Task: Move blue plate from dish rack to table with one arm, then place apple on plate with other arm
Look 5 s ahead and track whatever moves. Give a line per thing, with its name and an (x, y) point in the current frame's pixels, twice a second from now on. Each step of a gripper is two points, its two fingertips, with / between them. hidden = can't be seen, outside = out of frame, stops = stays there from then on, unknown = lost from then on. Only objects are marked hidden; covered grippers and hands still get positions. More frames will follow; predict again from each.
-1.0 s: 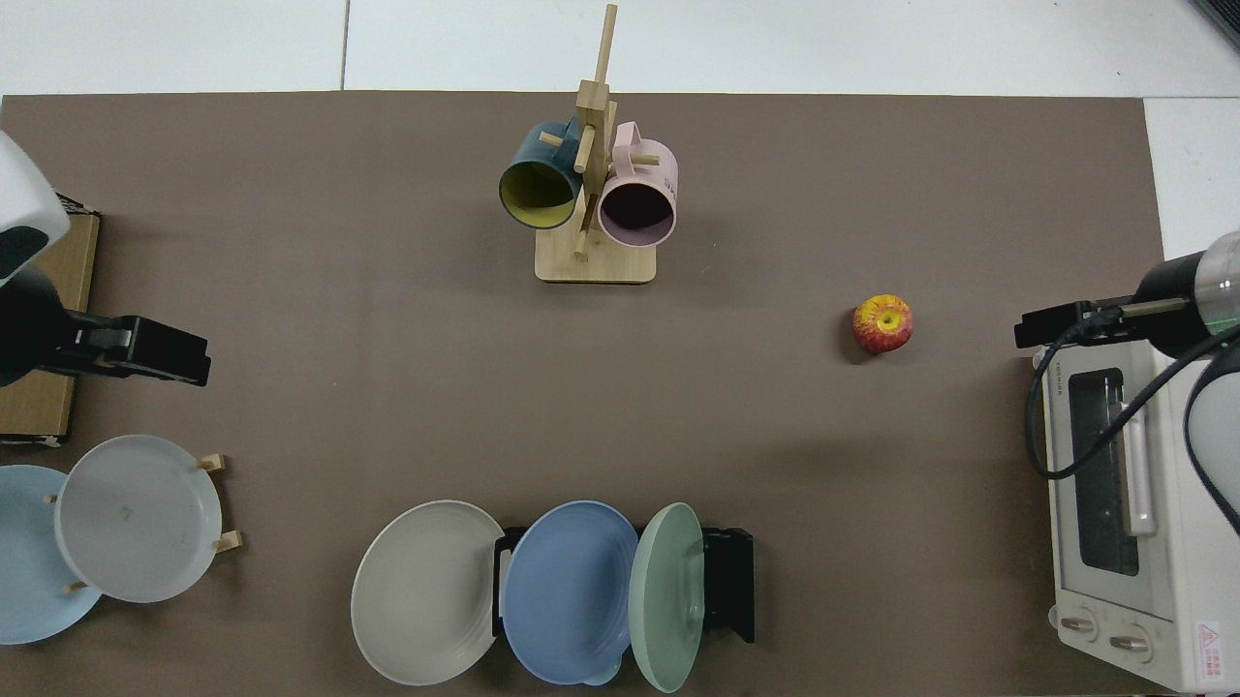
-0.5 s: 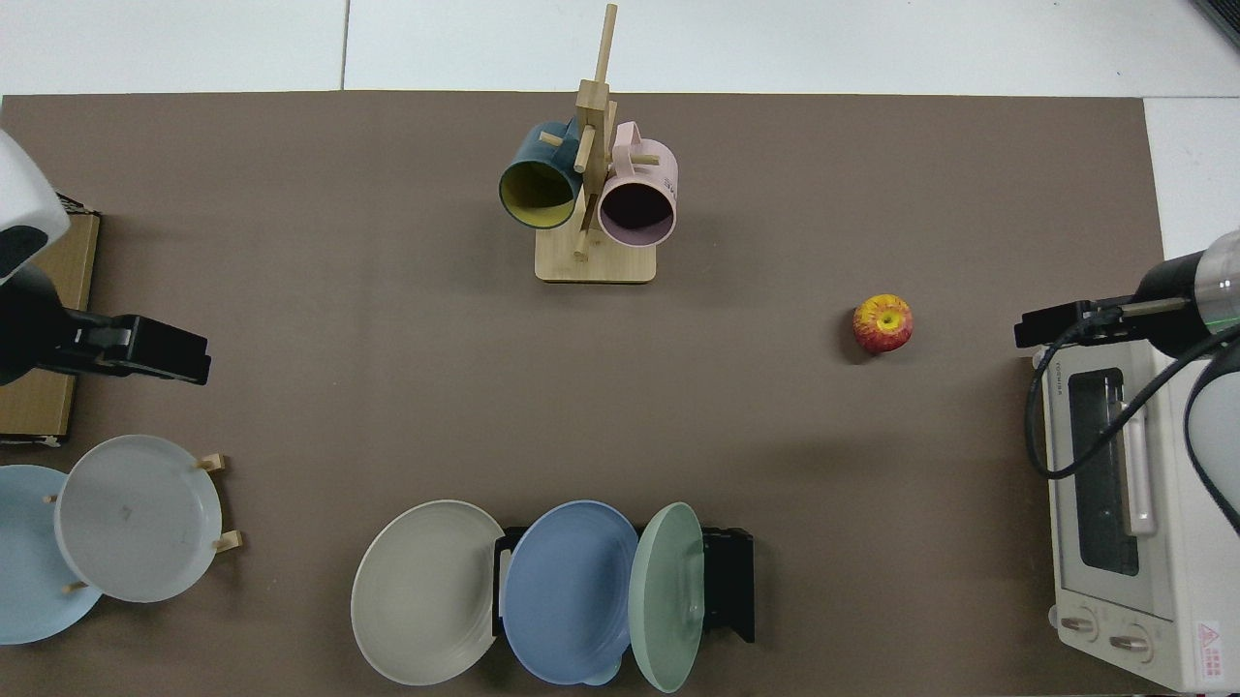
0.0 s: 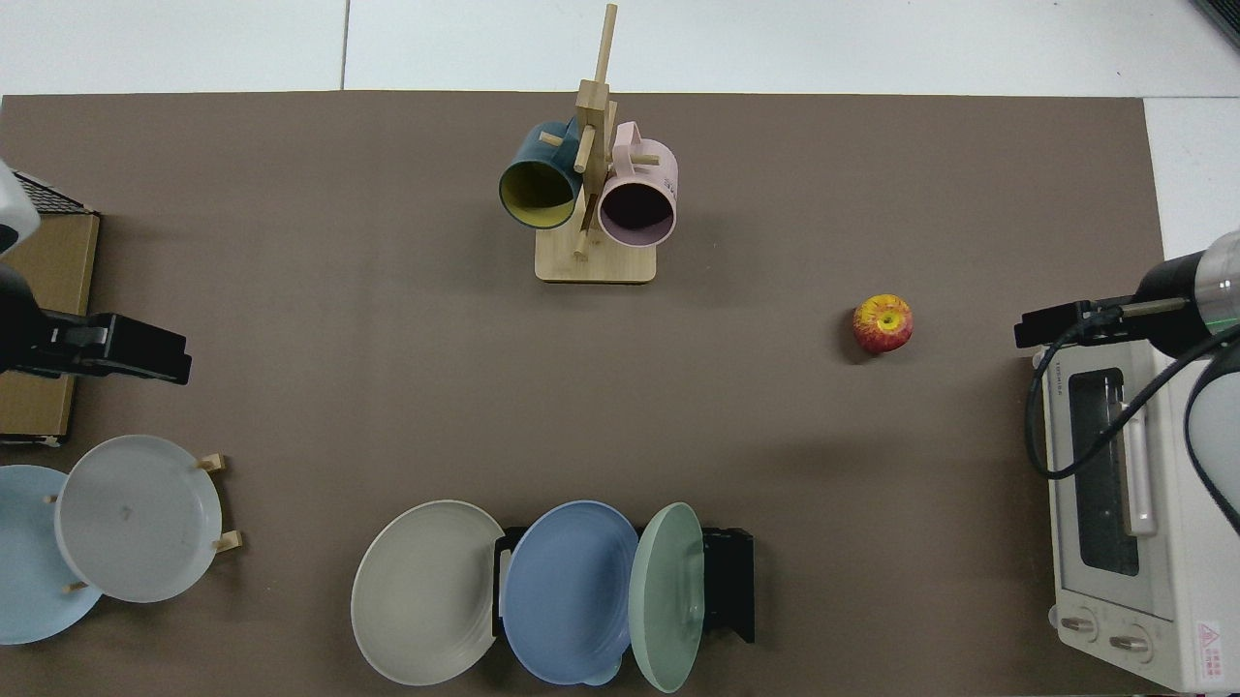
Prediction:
blue plate: (572, 592) (572, 592) (572, 592) (572, 592) (572, 592) (571, 593) (561, 591) (524, 540) (491, 427) (544, 391) (586, 389)
red-yellow apple: (882, 323) (882, 323) (882, 323) (882, 323) (882, 323) (882, 323) (882, 323) (881, 323) (887, 315) (925, 290) (923, 287)
robot's left gripper: (180, 371)/(60, 367) (182, 379)/(62, 375) (308, 454)/(201, 436) (492, 536)/(410, 513) (557, 586)/(485, 567) (561, 600)/(520, 595) (526, 602)/(513, 600) (465, 489)/(452, 489) (439, 405)/(431, 405) (496, 392)/(489, 393) (558, 396)/(535, 397)
robot's right gripper: (1115, 331)/(1025, 337) (1116, 331)/(1025, 337) (1124, 327)/(1034, 332) (1038, 313)/(959, 319) (935, 286)/(865, 297) (913, 302)/(849, 312) (910, 311)/(846, 321) (899, 313)/(852, 321) (898, 281)/(850, 290) (951, 270)/(898, 280) (943, 270)/(890, 280)

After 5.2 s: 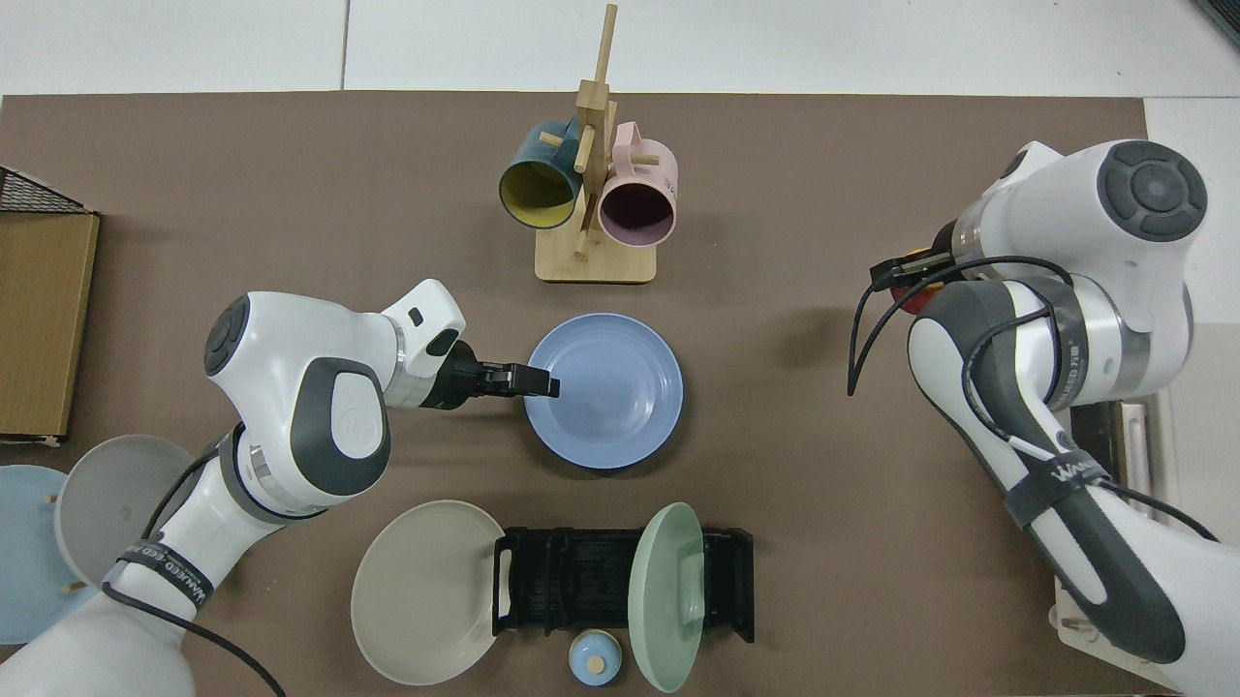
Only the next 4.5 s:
red-yellow apple: (920, 287) (866, 295) (750, 330) (617, 381) (602, 391) stops
robot's left gripper: (558, 389)/(518, 390) (507, 351)/(437, 341) (445, 363)/(354, 346) (419, 378)/(321, 367) (365, 366)/(266, 362) (332, 375)/(230, 373) (249, 362)/(142, 348) (256, 331)/(148, 314) (257, 335)/(146, 315) (235, 390)/(122, 374)
robot's right gripper: (943, 269)/(889, 280) (868, 282)/(814, 289) (724, 332)/(669, 329) (636, 373)/(585, 365) (623, 390)/(574, 382) (634, 397)/(567, 387) (719, 340)/(646, 327) (944, 324)/(857, 326) (1111, 331)/(1015, 339) (1119, 317)/(1021, 327)

